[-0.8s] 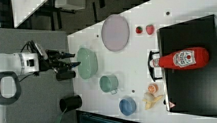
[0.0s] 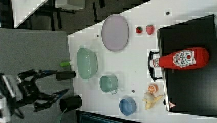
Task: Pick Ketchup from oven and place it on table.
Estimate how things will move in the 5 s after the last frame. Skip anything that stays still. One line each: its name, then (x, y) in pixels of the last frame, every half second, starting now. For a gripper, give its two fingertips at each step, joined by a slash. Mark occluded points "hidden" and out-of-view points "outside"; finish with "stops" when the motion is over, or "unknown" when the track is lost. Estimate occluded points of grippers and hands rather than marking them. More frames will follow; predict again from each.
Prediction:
red plush ketchup bottle: (182, 59) (182, 59) (182, 59) (182, 61) (183, 65) (184, 63) (180, 64) (149, 58) (128, 58) (113, 60) (98, 62)
black two-finger robot gripper: (58, 71)/(69, 89) (103, 60)/(112, 81) (139, 52)/(147, 75) (164, 51)/(168, 75) (186, 55)/(186, 76) (186, 55)/(188, 74) (183, 56)/(184, 73) (154, 49)/(155, 67) (131, 49)/(135, 65) (113, 52)/(121, 64) (95, 55)/(106, 64)

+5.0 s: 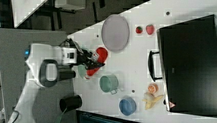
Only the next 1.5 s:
red plush ketchup bottle: (97, 62) (113, 67) (130, 71) (134, 73)
black two-finger robot gripper: (94, 55)/(105, 64) (111, 60)/(120, 69) (128, 65)/(135, 74) (113, 63)/(120, 73)

